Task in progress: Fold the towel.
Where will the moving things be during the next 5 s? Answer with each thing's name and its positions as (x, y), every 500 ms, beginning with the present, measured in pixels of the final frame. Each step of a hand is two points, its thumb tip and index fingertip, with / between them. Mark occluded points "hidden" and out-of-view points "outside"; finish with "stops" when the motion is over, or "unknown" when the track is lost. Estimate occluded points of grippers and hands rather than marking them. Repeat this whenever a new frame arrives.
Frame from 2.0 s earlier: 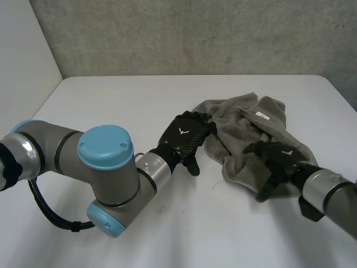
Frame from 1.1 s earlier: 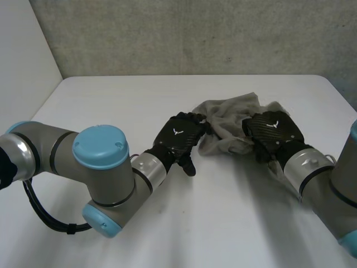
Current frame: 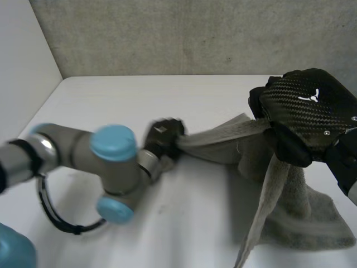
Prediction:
gray towel: (272, 178) (211, 159) (198, 170) (189, 23) (186, 80) (182, 124) (172, 121) (168, 123) (177, 132) (204, 165) (200, 160)
left robot hand: (176, 155)/(182, 141) (96, 104)/(108, 84) (108, 135)/(118, 121) outside outside (97, 111)/(110, 88) (87, 101)/(99, 82) (78, 112)/(89, 95) (73, 140)/(86, 122) (83, 178)/(99, 161) (114, 138)/(123, 128)
right robot hand: (279, 151)/(257, 117) (273, 140)/(258, 116) (259, 146)/(243, 134) (271, 3)/(258, 0) (255, 94)/(242, 75) (240, 165)/(228, 137) (229, 159)/(223, 141) (252, 143)/(247, 130) (300, 116)/(287, 102) (332, 174)/(308, 156) (288, 142)/(273, 127)

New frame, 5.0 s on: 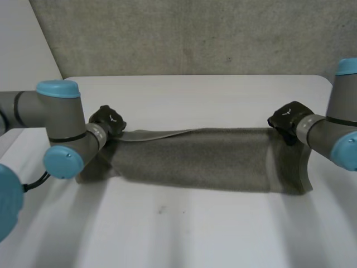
gray towel: (200, 160) (197, 104) (194, 49) (198, 125) (199, 154) (196, 153) (191, 153) (187, 152) (194, 154) (204, 157) (214, 160)
left robot hand: (114, 138)/(123, 128) (103, 97)/(111, 83) (93, 55)/(100, 38) (88, 136)/(101, 119) (103, 148)/(114, 135) (111, 136)/(122, 117) (107, 138)/(120, 107) (103, 141)/(119, 96) (102, 141)/(117, 92) (101, 141)/(115, 90) (101, 140)/(113, 88)
right robot hand: (288, 142)/(273, 127) (293, 96)/(282, 79) (298, 50)/(290, 31) (316, 156)/(294, 137) (301, 161)/(281, 144) (289, 145)/(274, 129) (293, 159)/(280, 141) (297, 174)/(286, 154) (267, 180)/(250, 158) (229, 184)/(204, 161) (191, 189)/(158, 163)

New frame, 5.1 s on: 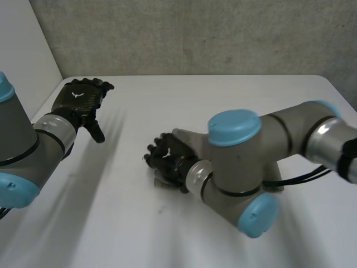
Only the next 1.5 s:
gray towel: (216, 161) (218, 161) (209, 160) (192, 161)
left robot hand: (100, 140)/(112, 87) (107, 143)/(121, 90) (112, 148)/(127, 96) (113, 151)/(128, 98)
right robot hand: (183, 190)/(149, 164) (259, 172)/(240, 140) (242, 181)/(223, 160) (173, 190)/(147, 169)

